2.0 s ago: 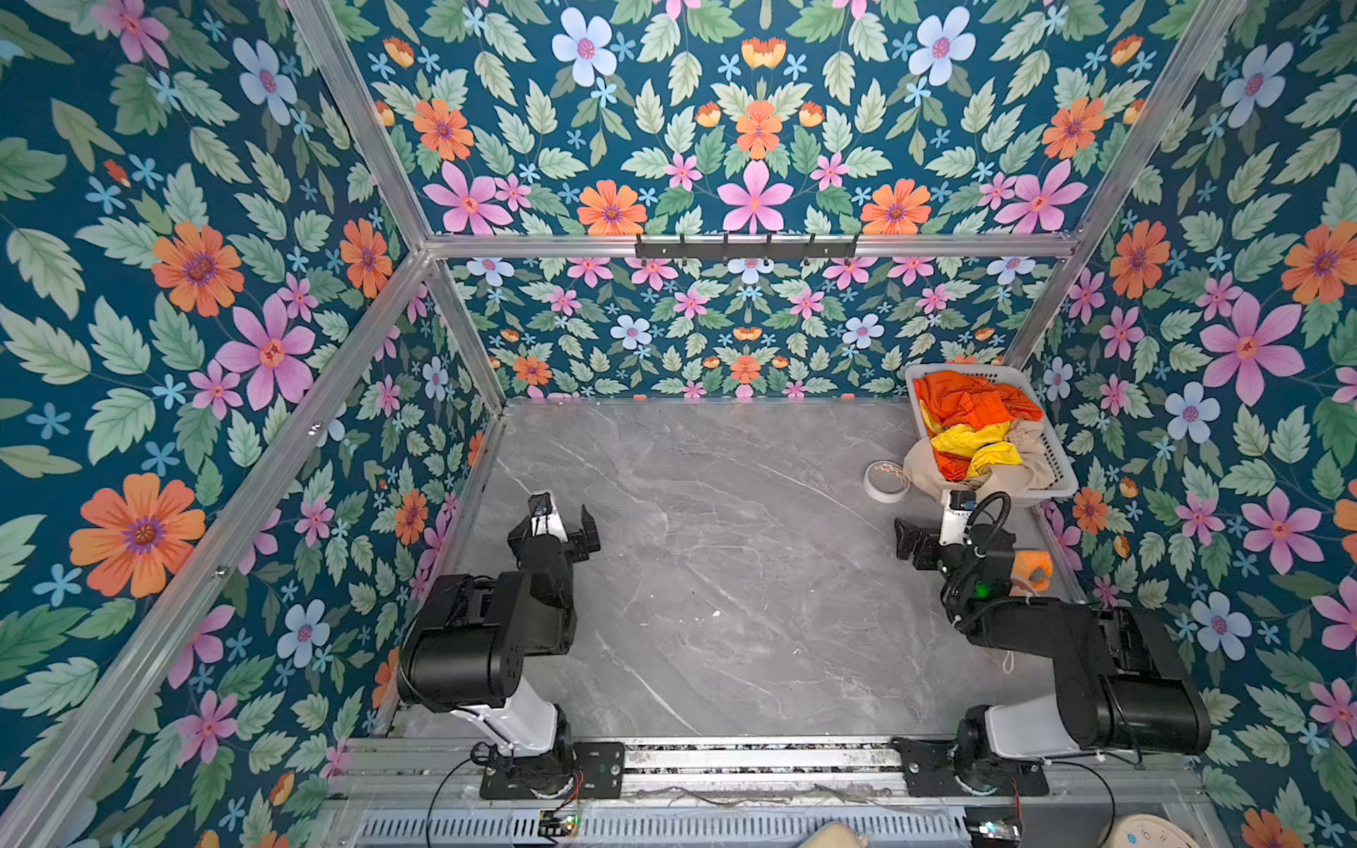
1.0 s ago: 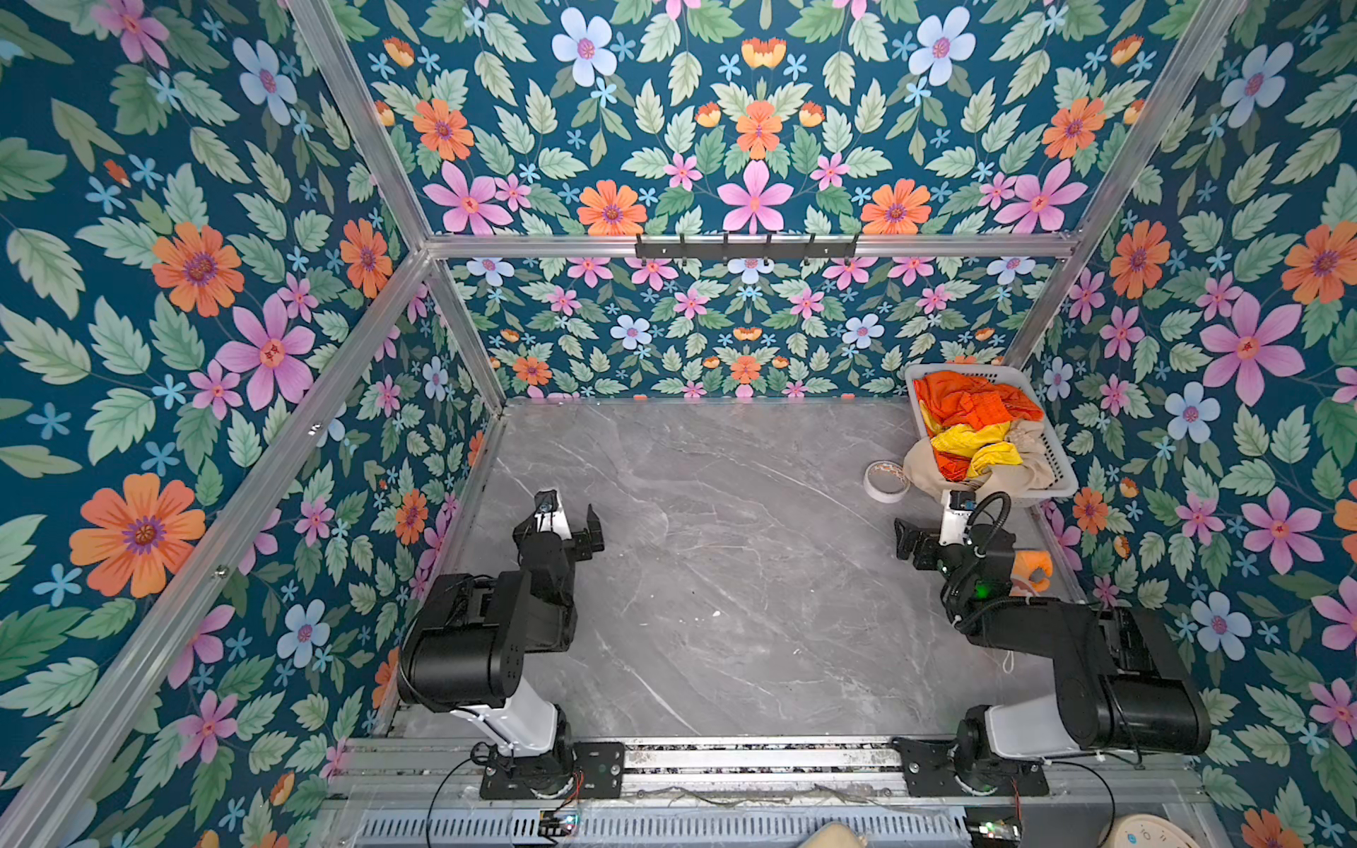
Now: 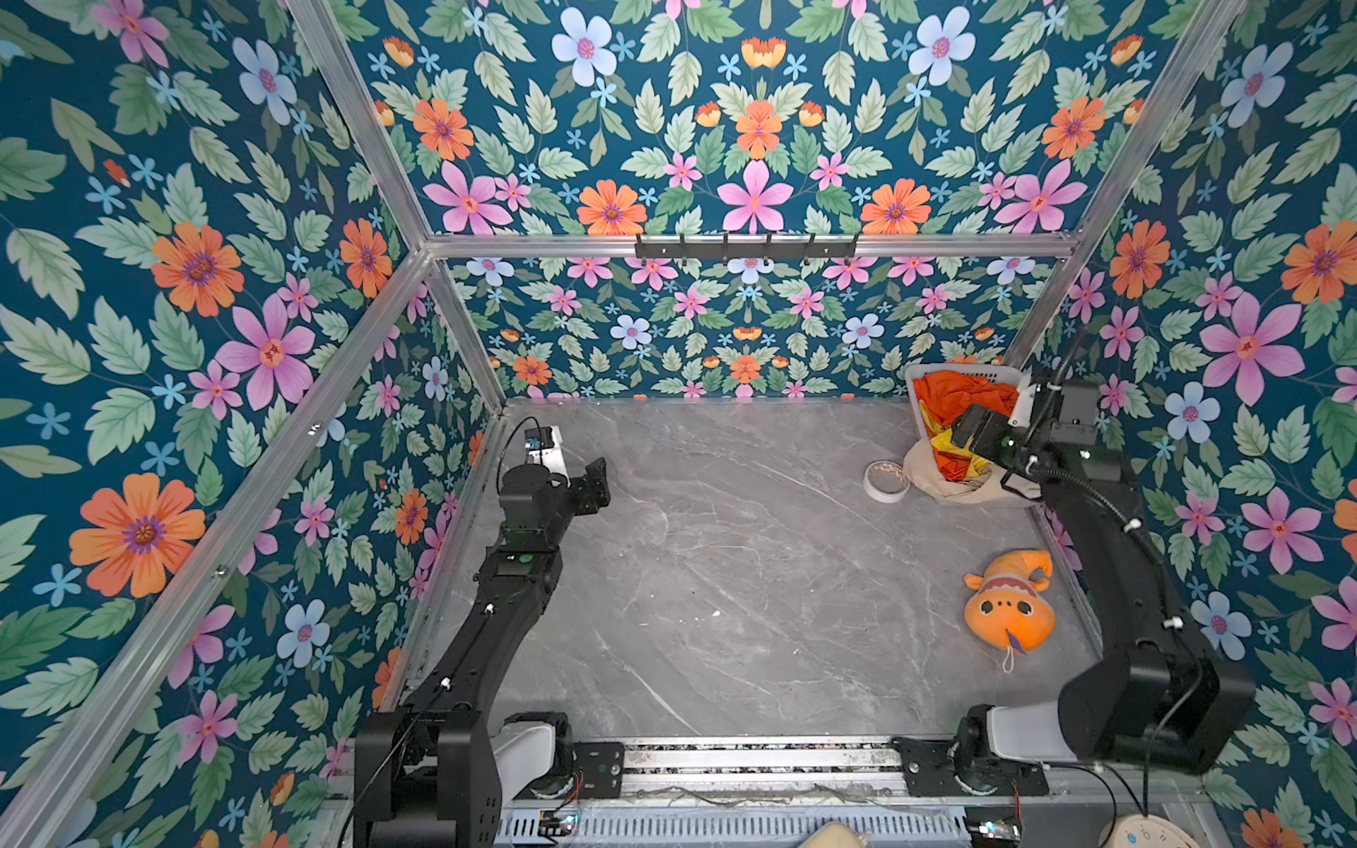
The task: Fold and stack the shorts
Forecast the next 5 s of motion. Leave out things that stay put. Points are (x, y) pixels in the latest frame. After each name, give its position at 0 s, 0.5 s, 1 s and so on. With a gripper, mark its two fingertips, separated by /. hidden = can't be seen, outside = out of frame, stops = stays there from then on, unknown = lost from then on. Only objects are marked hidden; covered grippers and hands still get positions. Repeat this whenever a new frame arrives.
orange shorts: (971, 411) (971, 411) (971, 411) (968, 404) (974, 378) (996, 333) (948, 368) (883, 422) (777, 506) (726, 505) (681, 508)
robot's left gripper: (558, 467)/(601, 461) (568, 477)/(610, 471) (572, 481)/(613, 474) (571, 475)/(612, 469) (569, 469)/(611, 463) (566, 461)/(608, 455) (558, 446)/(602, 440) (572, 424)/(618, 428) (618, 443)/(654, 465) (591, 422)/(636, 441) (596, 461)/(638, 477)
robot's right gripper: (956, 422)/(1008, 446) (957, 389)/(1001, 416) (963, 387)/(996, 410) (982, 395)/(985, 397) (997, 339)/(1000, 340) (1041, 228)/(1044, 229) (1036, 165)/(1039, 166) (957, 217)/(960, 216) (770, 371)/(773, 370) (695, 299)/(698, 298) (727, 493)/(728, 491)

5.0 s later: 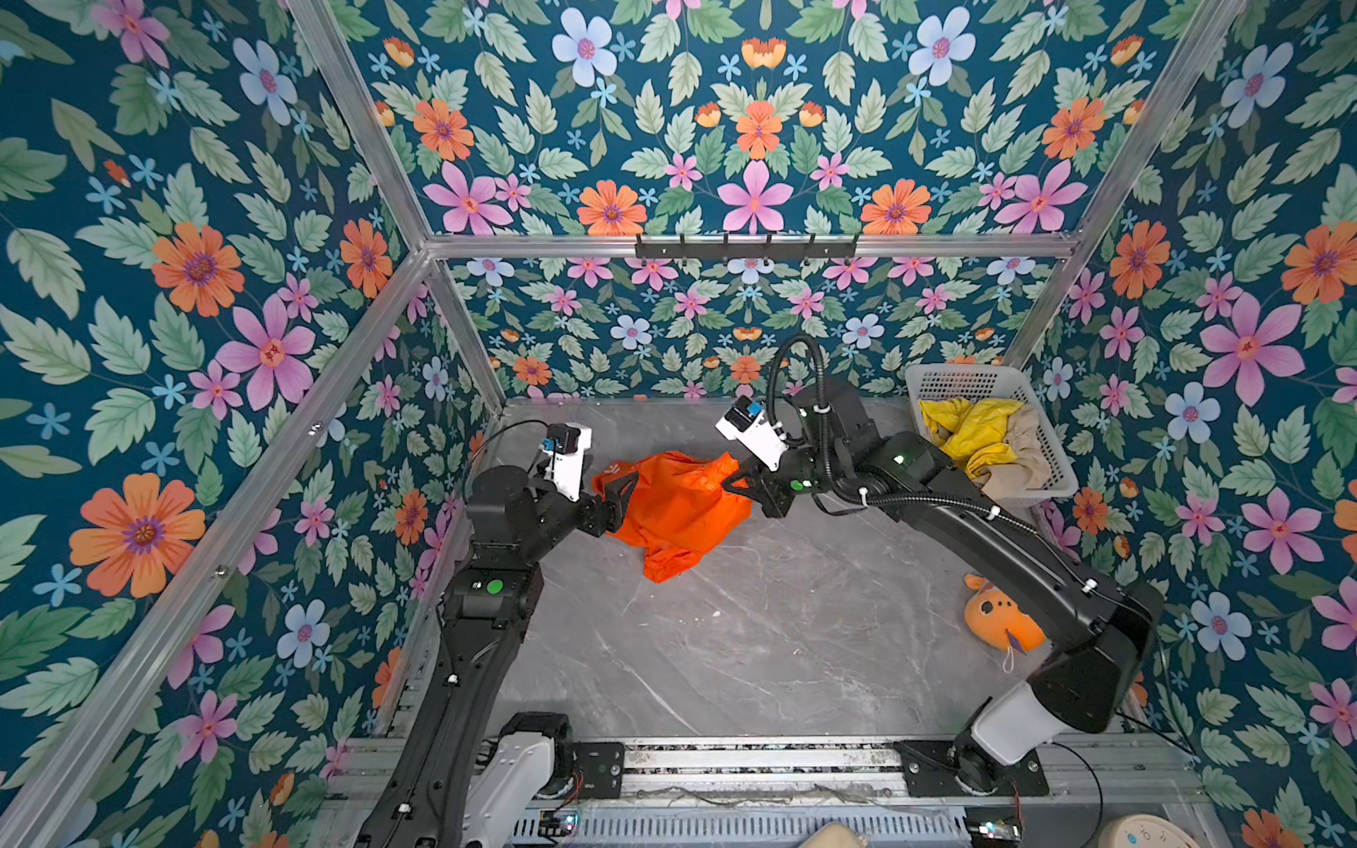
orange shorts: (678, 505) (712, 562) (717, 562) (717, 562) (714, 561) (712, 560) (712, 560) (706, 558) (703, 558) (702, 558) (745, 525)
robot's left gripper: (595, 458)/(637, 475) (602, 489)/(641, 500) (683, 522)/(711, 535) (687, 564)/(711, 572) (678, 573)/(704, 580) (726, 555)/(748, 575) (761, 606)/(781, 640) (749, 632)/(754, 643) stops
robot's right gripper: (723, 485)/(725, 482) (770, 603)/(790, 586) (814, 609)/(835, 631) (787, 589)/(803, 613) (771, 580)/(784, 605) (785, 588)/(801, 614) (796, 597)/(811, 623) (783, 598)/(799, 621) (770, 603)/(783, 628) (779, 578)/(789, 602) (803, 546)/(806, 555)

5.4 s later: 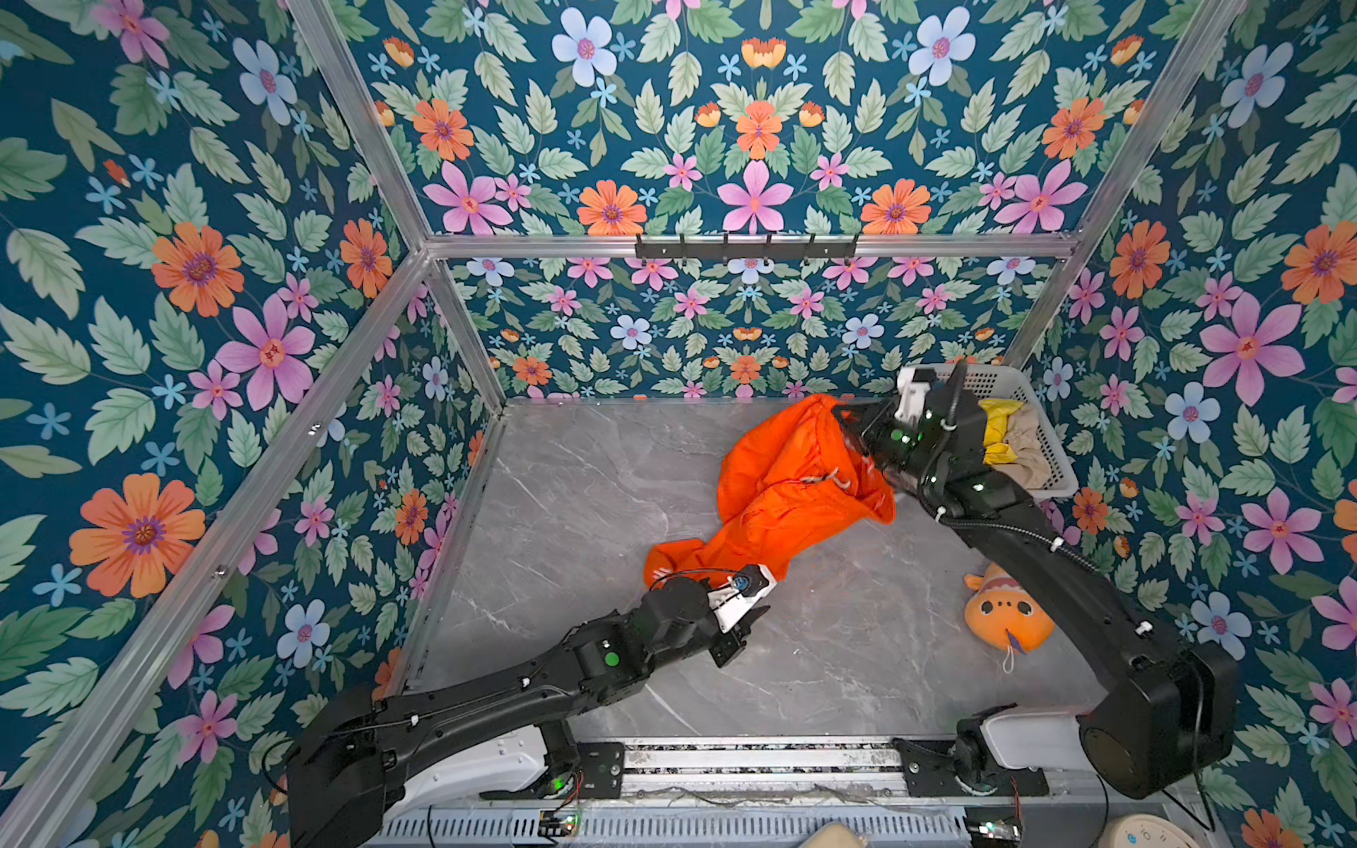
orange shorts: (784, 494) (782, 505) (780, 515) (774, 514) (769, 513) (788, 538) (790, 541) (732, 522) (703, 537) (695, 546) (710, 538)
robot's left gripper: (761, 597)/(767, 608) (712, 494)/(747, 516) (751, 469)/(791, 500) (735, 468)/(776, 494) (665, 472)/(702, 505) (686, 505)/(709, 553) (715, 516)/(719, 527) (640, 440)/(641, 440) (613, 377)/(614, 378) (681, 426)/(685, 428) (698, 425)/(723, 446)
robot's right gripper: (835, 407)/(835, 409) (815, 392)/(816, 392) (781, 412)/(782, 412) (754, 403)/(755, 402) (781, 417)/(782, 416) (817, 453)/(818, 451) (822, 457)/(822, 455) (809, 462)/(809, 461) (793, 436)/(794, 436) (819, 466)/(822, 469) (853, 483)/(874, 498)

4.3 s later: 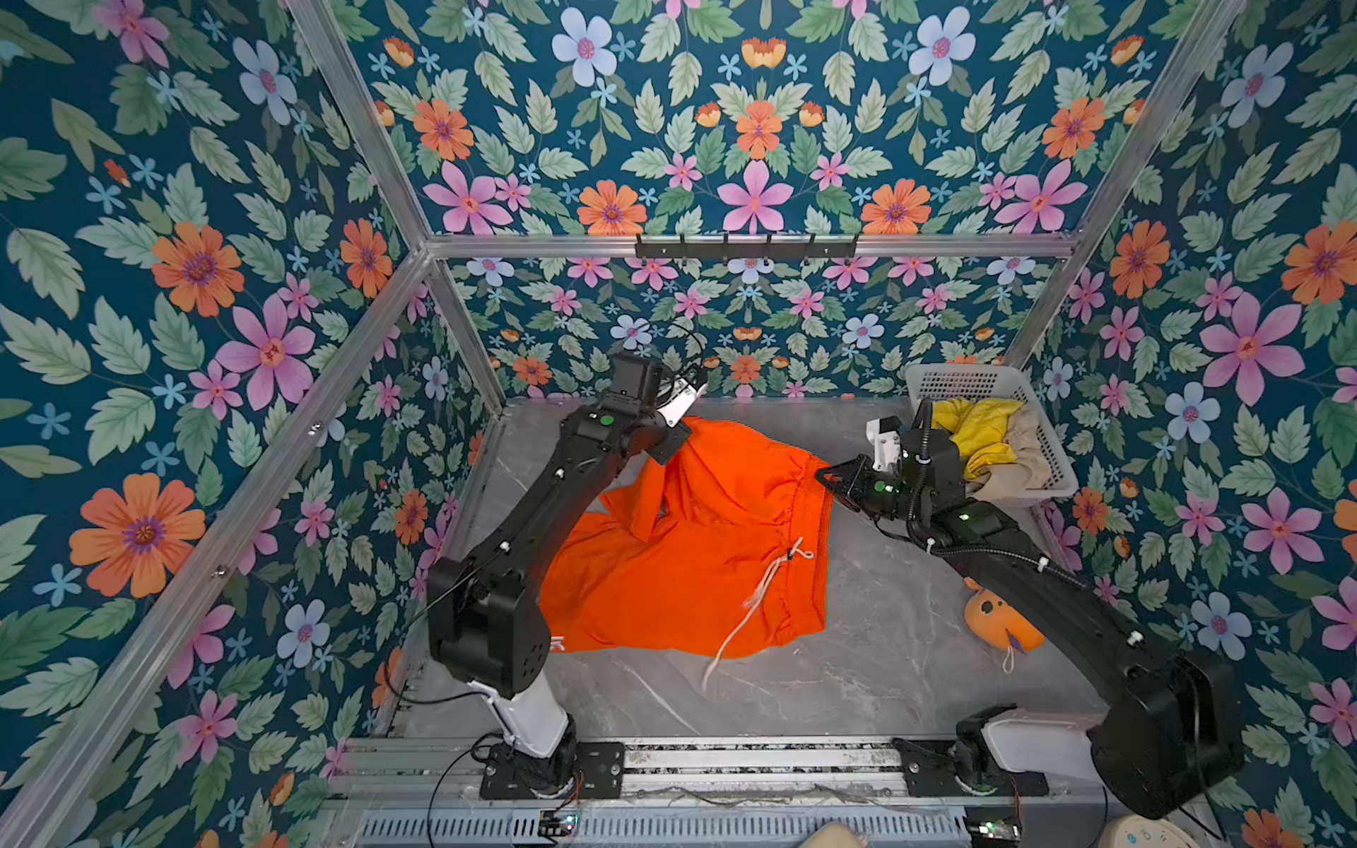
orange shorts: (689, 549) (704, 542) (712, 538) (714, 537) (713, 536) (712, 536) (721, 538) stops
robot's left gripper: (673, 424)/(674, 425) (673, 399)/(698, 415) (762, 538)/(778, 562) (803, 577)/(818, 600) (797, 589)/(803, 596) (794, 590)/(799, 596) (769, 546)/(788, 561) (630, 563)/(662, 555) (617, 644)/(636, 620) (614, 655)/(629, 633) (612, 655)/(626, 636)
robot's right gripper: (817, 472)/(818, 473) (838, 449)/(857, 464) (866, 540)/(885, 558) (861, 571)/(877, 591) (838, 575)/(853, 597) (816, 572)/(827, 588) (820, 542)/(822, 545) (831, 498)/(832, 500) stops

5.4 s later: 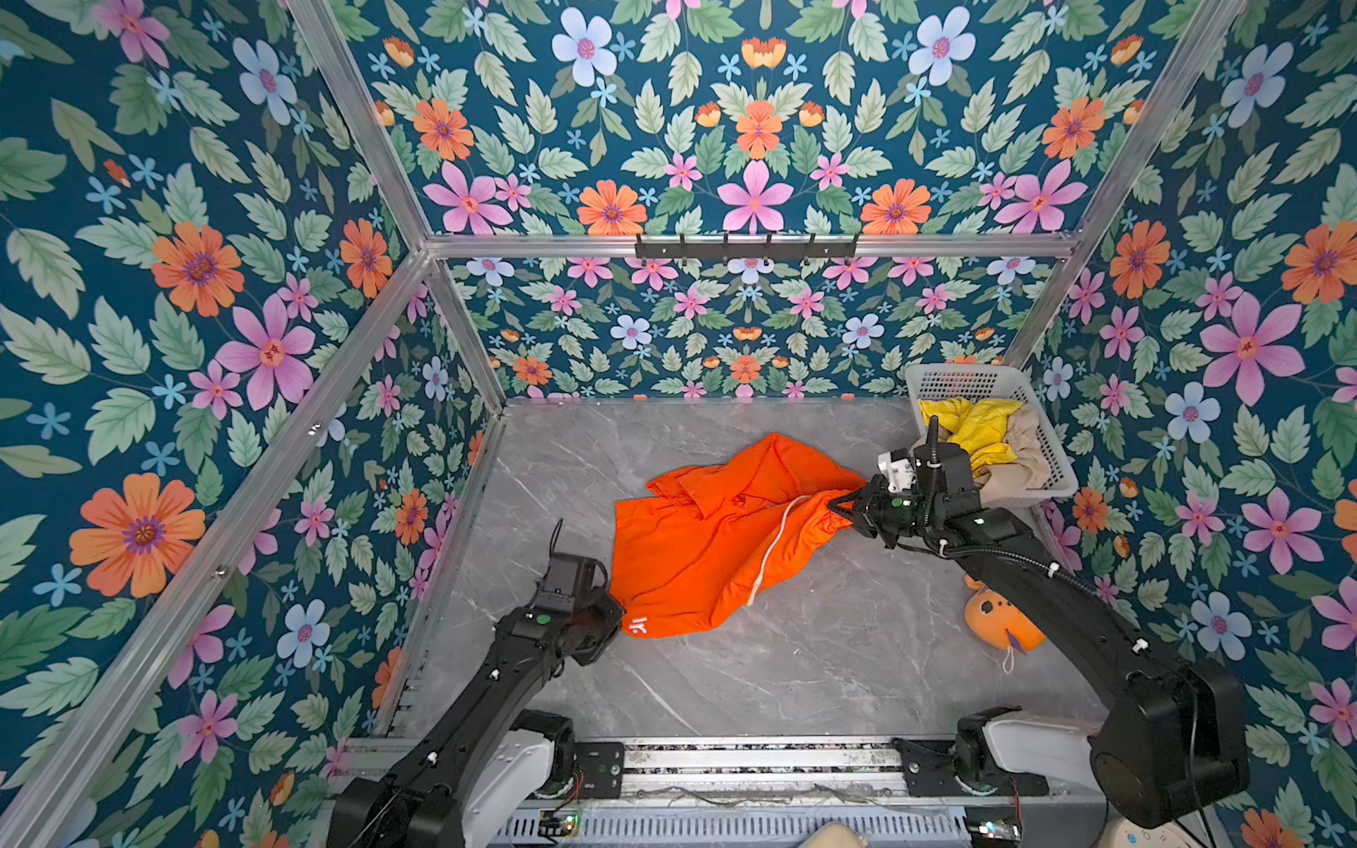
orange shorts: (725, 536) (732, 502) (736, 489) (722, 484) (697, 445) (704, 451) (727, 534) (725, 556) stops
robot's left gripper: (617, 624)/(619, 622) (522, 478)/(523, 477) (489, 426)/(490, 426) (466, 397)/(467, 397) (459, 305)/(460, 305) (528, 511)/(529, 510) (559, 594)/(560, 593) (533, 610)/(562, 586) (560, 592)/(584, 571) (564, 597)/(589, 575) (568, 559)/(597, 544)
robot's right gripper: (829, 503)/(831, 505) (868, 424)/(870, 427) (898, 451)/(898, 454) (904, 435)/(904, 438) (823, 321)/(824, 323) (820, 513)/(822, 515) (818, 586)/(820, 589) (831, 626)/(850, 644) (798, 619)/(820, 630) (834, 661)/(861, 677) (823, 669)/(846, 685)

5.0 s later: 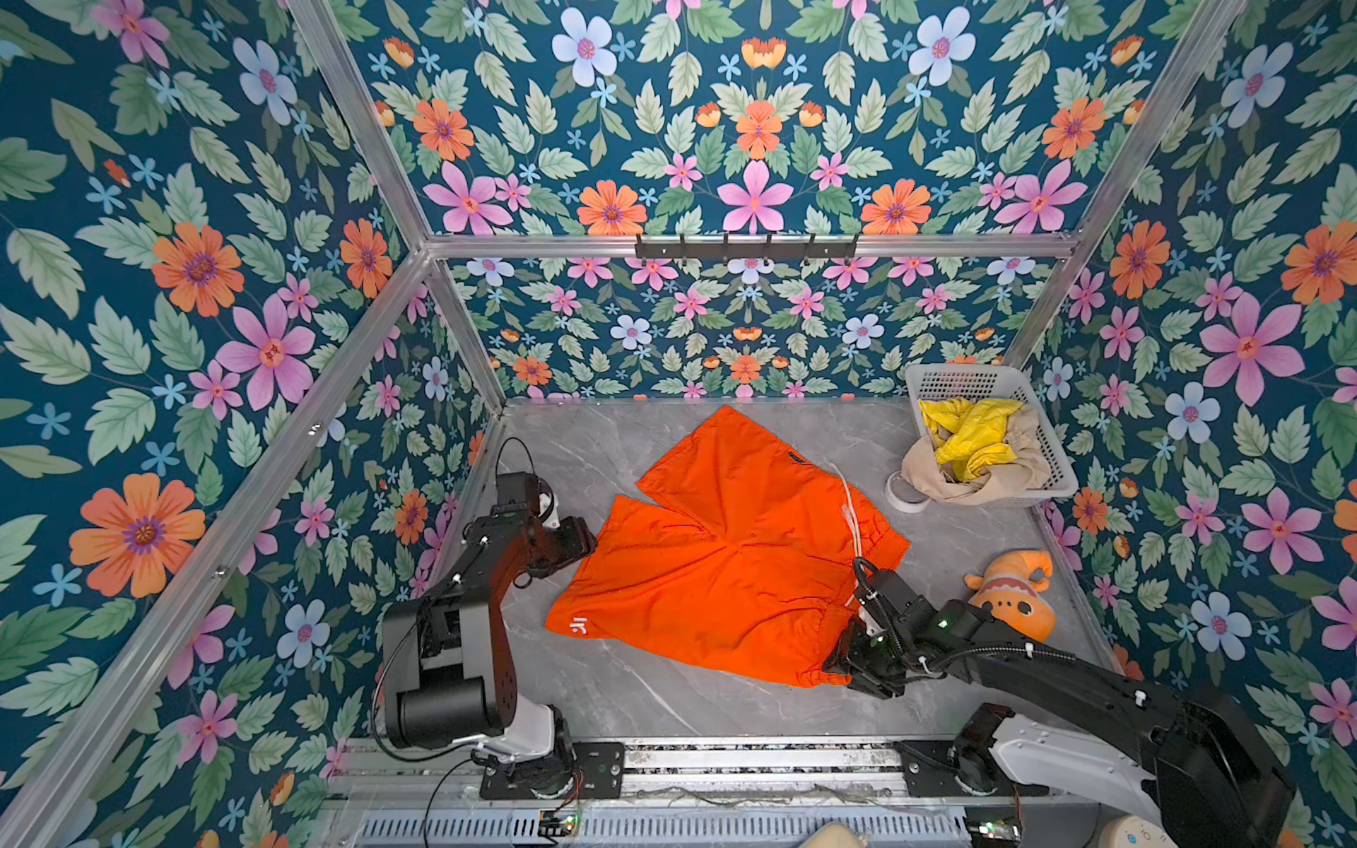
robot's left gripper: (568, 559)/(597, 544) (598, 521)/(619, 515) (604, 520)/(625, 515) (611, 513)/(628, 509) (616, 509)/(627, 507) (616, 524)/(631, 519) (619, 495)/(620, 495) (627, 465)/(628, 464) (619, 466)/(636, 457) (592, 531)/(614, 522) (563, 592)/(592, 576)
robot's right gripper: (823, 669)/(846, 685) (837, 679)/(842, 682) (838, 678)/(842, 681) (838, 678)/(842, 681) (838, 678)/(841, 680) (837, 677)/(840, 679) (839, 681)/(842, 683) (841, 688)/(844, 690) (833, 652)/(853, 668) (849, 612)/(874, 623) (805, 598)/(827, 607)

